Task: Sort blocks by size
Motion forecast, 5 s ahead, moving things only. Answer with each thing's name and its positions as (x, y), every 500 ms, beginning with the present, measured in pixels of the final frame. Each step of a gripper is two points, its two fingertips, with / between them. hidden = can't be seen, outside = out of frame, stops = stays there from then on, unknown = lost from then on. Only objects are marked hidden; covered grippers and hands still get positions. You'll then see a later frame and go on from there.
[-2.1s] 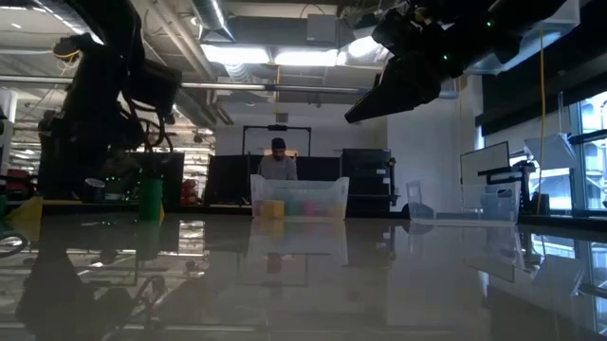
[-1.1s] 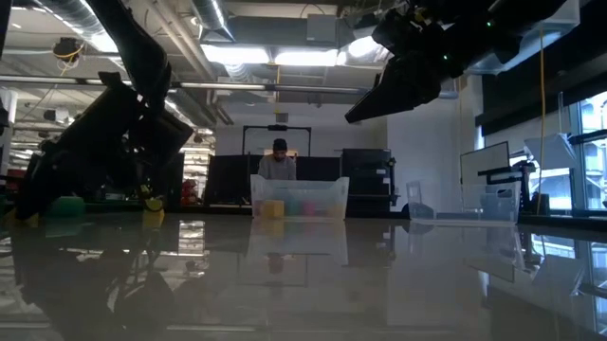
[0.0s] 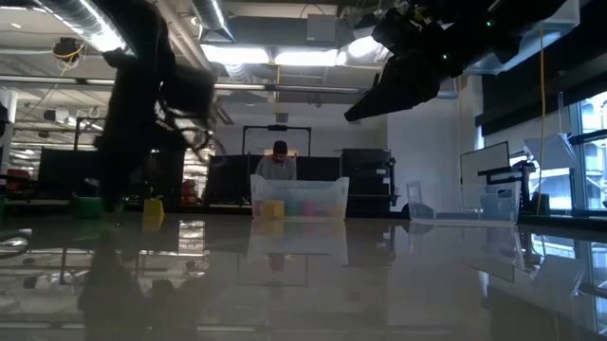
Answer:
yellow triangular block: (112, 205) (156, 212) (171, 213) stops
green cylinder block: (89, 207) (106, 207) (95, 207) (80, 207) (84, 207) (98, 207) (98, 207) (87, 207) (87, 207) (97, 207) (99, 207)
robot's left gripper: (108, 207)/(108, 209) (162, 215)/(164, 215) (173, 211)/(175, 211) (158, 147)/(161, 140) (28, 157)/(36, 145) outside outside outside outside outside outside

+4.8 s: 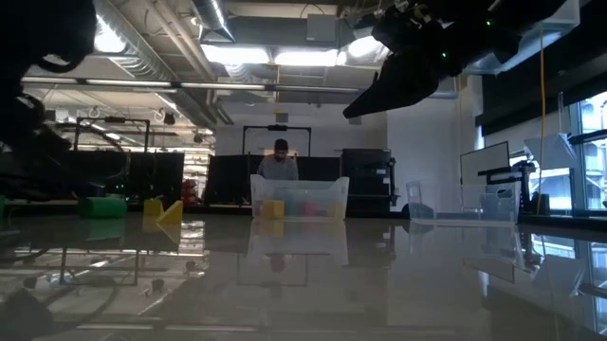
green cylinder block: (102, 207) (94, 207) (85, 207) (90, 207) (95, 207) stops
blue block: hidden (74, 167) (224, 100) (257, 75) (257, 64) (257, 63) (266, 83) (307, 129) (322, 156) (324, 180) (308, 203)
robot's left gripper: outside (93, 177)/(94, 171) (254, 98)/(256, 89) (266, 74)/(266, 60) (266, 66)/(265, 52) (266, 69)/(265, 47) (241, 88)/(242, 67) (198, 138)/(207, 131) (198, 148)/(207, 142) stops
robot's right gripper: (345, 115)/(345, 116) (342, 112)/(344, 112) (312, 115)/(316, 112) (276, 90)/(286, 83) (248, 73)/(254, 63) (248, 69)/(250, 62) (258, 89)/(261, 82) (302, 139)/(306, 136) (317, 174)/(321, 175) (317, 174)/(323, 174) (312, 159)/(322, 159)

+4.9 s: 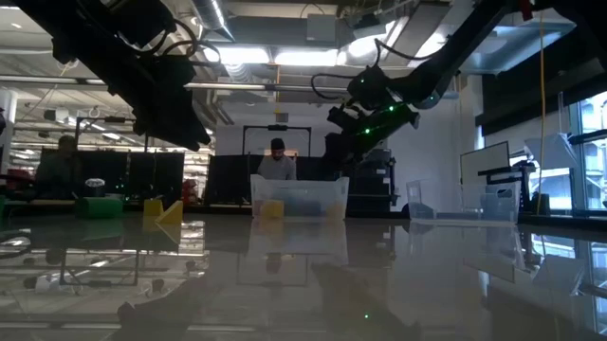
robot's left gripper: (198, 148)/(207, 142) (209, 131)/(215, 125) (182, 106)/(177, 98) (82, 84)/(63, 63) outside outside outside outside outside outside outside
robot's right gripper: (314, 171)/(324, 171) (317, 124)/(321, 128) (329, 128)/(326, 132) (333, 131)/(329, 135) (332, 131)/(328, 135) (326, 127)/(325, 132) (319, 137)/(322, 142) (320, 149)/(323, 153) stops

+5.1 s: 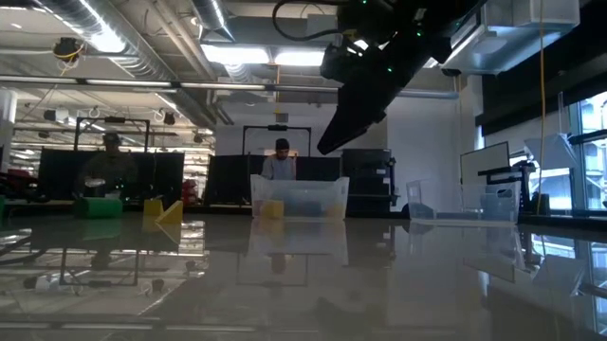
yellow block: hidden hidden hidden hidden hidden hidden hidden hidden hidden (111, 26) (188, 46)
robot's left gripper: outside outside outside outside outside outside outside outside outside (125, 39)/(110, 26) (199, 57)/(195, 47)
robot's right gripper: (320, 148)/(323, 153) (321, 149)/(324, 153) (321, 149)/(324, 153) (322, 149)/(324, 154) (324, 151)/(326, 156) (324, 151)/(327, 156) (324, 151)/(326, 156) (323, 150)/(325, 155) (323, 132)/(326, 139) (318, 105)/(320, 107) (293, 75)/(295, 80)

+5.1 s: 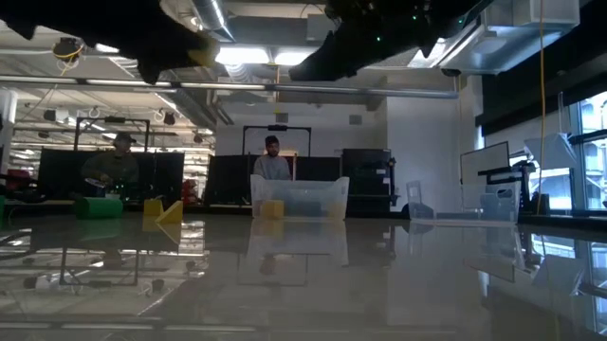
yellow block: (203, 50) (214, 45) (225, 41) (234, 36) (235, 31) (239, 31) (262, 63) (310, 124) (321, 143) (316, 176) (311, 209)
robot's left gripper: (207, 58)/(205, 48) (226, 58)/(226, 45) (238, 46)/(237, 31) (240, 41)/(239, 25) (240, 37)/(238, 20) (241, 43)/(239, 19) (218, 79)/(221, 63) (203, 112)/(209, 101) (203, 112)/(209, 102) (196, 124)/(202, 115) (168, 165)/(172, 164)
robot's right gripper: (291, 71)/(292, 77) (283, 59)/(284, 67) (244, 42)/(252, 31) (238, 37)/(246, 25) (223, 34)/(230, 25) (224, 36)/(229, 28) (257, 70)/(261, 62) (308, 133)/(312, 130) (317, 146)/(323, 147) stops

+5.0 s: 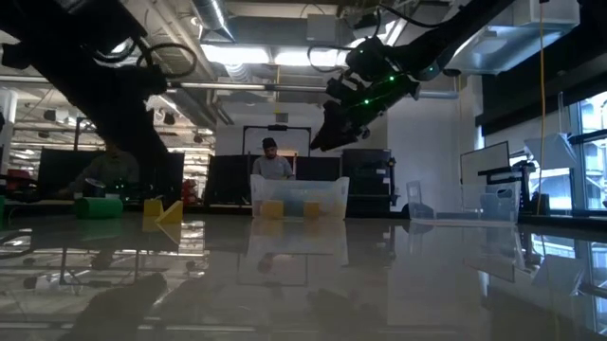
yellow triangular block: (172, 214) (172, 214) (174, 214) (182, 185) (199, 116) (215, 46) (208, 27) (200, 7) (198, 3) stops
robot's left gripper: (168, 165)/(172, 164) (170, 189)/(170, 193) (177, 216)/(178, 222) (180, 219)/(181, 223) (215, 137)/(216, 134) (228, 49)/(225, 35) (231, 16)/outside (231, 10)/outside (231, 11)/outside (232, 15)/outside (209, 29)/(203, 5)
robot's right gripper: (313, 147)/(322, 150) (316, 151)/(325, 153) (315, 151)/(325, 153) (309, 149)/(315, 150) (281, 126)/(282, 121) (251, 69)/(254, 54) (223, 29)/(230, 13) (201, 15)/outside (203, 13)/(209, 0) (203, 10)/outside (212, 18)/(219, 6)

